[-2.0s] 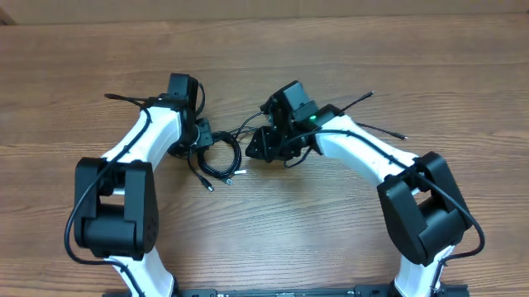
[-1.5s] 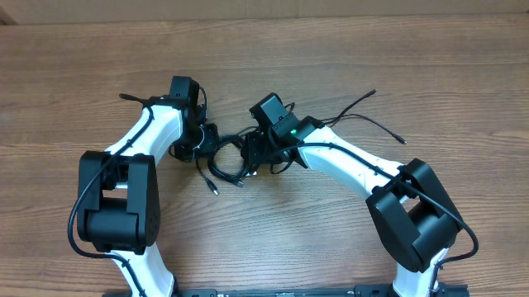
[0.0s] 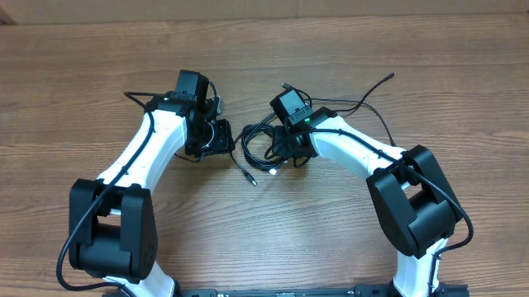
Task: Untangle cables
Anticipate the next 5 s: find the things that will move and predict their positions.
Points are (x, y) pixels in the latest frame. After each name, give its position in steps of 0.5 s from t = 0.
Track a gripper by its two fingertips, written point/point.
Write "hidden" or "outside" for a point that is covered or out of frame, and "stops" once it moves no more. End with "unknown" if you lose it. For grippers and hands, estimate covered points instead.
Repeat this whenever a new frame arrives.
robot's left gripper: (218, 150)/(233, 147) (234, 143)/(238, 142) (238, 146)/(244, 144) (239, 147)/(247, 144) (240, 149)/(245, 148) (241, 148)/(246, 146) (249, 149)/(249, 149) (250, 149)/(251, 149) (250, 148)/(250, 148) (251, 148)/(251, 148) (253, 129)/(253, 129)
robot's right gripper: (285, 148)/(285, 148) (285, 148)/(285, 148) (285, 148)/(285, 148) (285, 148)/(285, 148) (285, 148)/(285, 148) (284, 148)/(286, 148) (285, 148)/(287, 148) (273, 152)/(286, 153) (276, 162)/(287, 164) (286, 162)/(286, 162) (285, 160)/(285, 160)

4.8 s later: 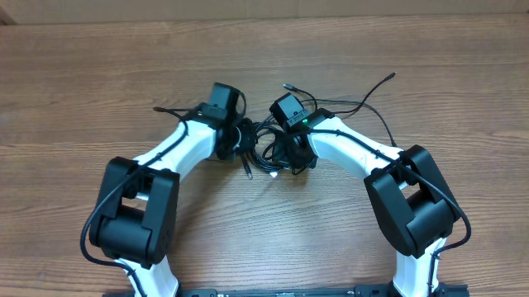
tangled black cables: (290, 139) (287, 140) (283, 141) stops
robot's left gripper: (252, 143)/(252, 143) (245, 122)/(245, 122) (227, 147)/(227, 147) (212, 152)/(213, 151) (208, 151)/(213, 149) (231, 143)/(240, 141) (236, 144)/(241, 144) (236, 143)/(239, 142) (237, 142)/(239, 142) (243, 142)/(243, 142) (245, 123)/(245, 123)

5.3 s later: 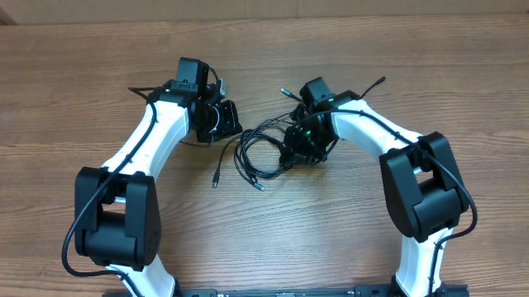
tangled black cables: (278, 142) (278, 142) (278, 142) (283, 142) (287, 138) (290, 132) (292, 130) (288, 129) stops
robot's left gripper: (237, 130)/(240, 129) (223, 131)/(234, 129) (232, 136)/(239, 135) (239, 135)/(241, 135) (239, 135)/(241, 134) (230, 134)/(235, 133) (220, 135)/(226, 134) stops
robot's right gripper: (282, 161)/(284, 162) (273, 142)/(279, 143) (273, 155)/(283, 157) (290, 167)/(290, 167) (299, 137)/(303, 136) (288, 147)/(299, 147) (300, 162)/(307, 163) (277, 165)/(282, 166) (253, 185)/(258, 185) (266, 166)/(270, 166) (264, 161)/(268, 162)

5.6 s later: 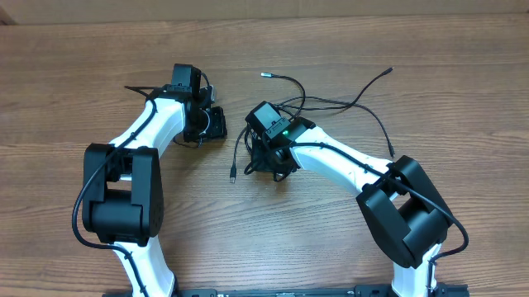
robot's left gripper: (217, 134)/(226, 132) (217, 134)/(226, 132) (217, 135)/(228, 132) (220, 139)/(234, 135) (226, 141)/(244, 137) (230, 145)/(246, 143) (233, 145)/(247, 143) (223, 140)/(241, 138) (224, 138)/(242, 137) (222, 139)/(238, 138) (212, 138)/(231, 139)
robot's right gripper: (258, 165)/(270, 166) (257, 163)/(270, 164) (246, 164)/(258, 165) (238, 162)/(252, 164) (234, 162)/(250, 164) (250, 143)/(269, 149) (260, 141)/(280, 146) (261, 140)/(281, 146) (261, 140)/(282, 146) (267, 144)/(289, 149) (284, 153)/(310, 157)

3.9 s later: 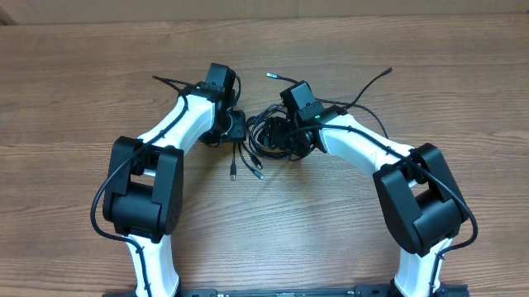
tangled black cables: (286, 125) (290, 128) (294, 130) (298, 132) (296, 133) (294, 133) (293, 134) (293, 134) (291, 134) (289, 134) (287, 134)
robot's left gripper: (224, 138)/(242, 136) (224, 138)/(238, 137) (214, 138)/(233, 139) (209, 137)/(229, 139) (212, 140)/(231, 143) stops
robot's right gripper: (261, 140)/(282, 146) (265, 143)/(287, 149) (282, 152)/(306, 157) (301, 159)/(331, 157) (306, 160)/(338, 153) (277, 122)/(290, 121) (275, 128)/(275, 128) (274, 122)/(278, 122) (262, 130)/(272, 132) (255, 126)/(264, 129) (257, 124)/(265, 127)

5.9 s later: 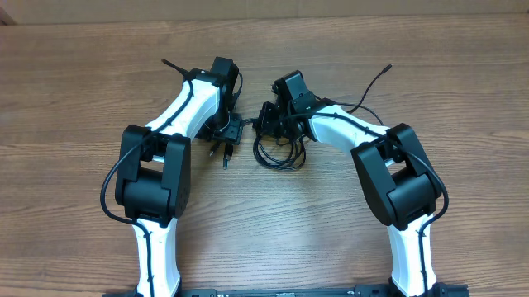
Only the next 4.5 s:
tangled black cables: (286, 134) (284, 135) (281, 137) (279, 139) (279, 139) (278, 140) (275, 141) (273, 139) (278, 125) (277, 121)
robot's left gripper: (211, 140)/(235, 144) (213, 144)/(234, 146) (231, 145)/(246, 141) (241, 136)/(255, 133) (251, 135)/(256, 136) (266, 137)/(266, 137) (253, 135)/(253, 135) (251, 142)/(252, 142) (252, 140)/(252, 140) (253, 137)/(253, 137)
robot's right gripper: (257, 126)/(257, 126) (254, 119)/(254, 119) (248, 120)/(248, 120) (248, 122)/(248, 122) (248, 121)/(248, 121) (248, 118)/(248, 118) (251, 114)/(251, 114) (262, 92)/(262, 92) (283, 75)/(283, 75) (297, 68)/(297, 68)

